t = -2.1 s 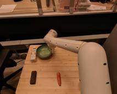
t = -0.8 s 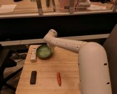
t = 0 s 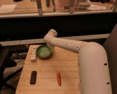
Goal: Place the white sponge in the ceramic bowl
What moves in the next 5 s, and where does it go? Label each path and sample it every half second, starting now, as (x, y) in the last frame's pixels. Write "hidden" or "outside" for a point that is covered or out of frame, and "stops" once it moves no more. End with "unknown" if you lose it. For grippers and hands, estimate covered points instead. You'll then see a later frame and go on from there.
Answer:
white sponge: (51, 48) (51, 48) (51, 48) (50, 48) (50, 48) (50, 48) stops

